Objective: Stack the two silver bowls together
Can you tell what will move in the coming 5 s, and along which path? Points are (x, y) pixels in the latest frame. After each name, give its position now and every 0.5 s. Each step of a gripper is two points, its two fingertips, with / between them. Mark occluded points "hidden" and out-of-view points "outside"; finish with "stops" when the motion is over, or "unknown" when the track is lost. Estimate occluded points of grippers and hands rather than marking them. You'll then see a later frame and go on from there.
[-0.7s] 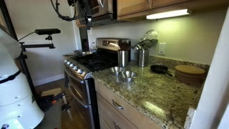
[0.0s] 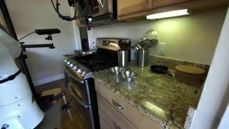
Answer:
gripper: (92, 26)/(90, 30) (99, 39)/(98, 43) (106, 56)/(106, 57) (114, 66)/(113, 65) (114, 67)/(113, 66) (120, 75)/(120, 72) (125, 81)/(126, 75) (127, 83)/(128, 78) (128, 83)/(129, 80) (130, 80)/(130, 80) (127, 76)/(127, 75)

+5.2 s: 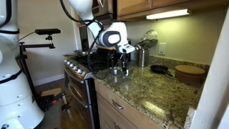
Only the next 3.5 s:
silver bowl: (126, 71) (127, 71) (122, 67) (117, 67) (116, 68) stops
gripper: (126, 74)/(126, 73) (128, 74)/(128, 74) (123, 70)/(123, 70) (118, 68)/(118, 68) (116, 69)/(116, 69) (117, 70)/(117, 70) (118, 72)/(117, 68) (120, 73)/(119, 67)

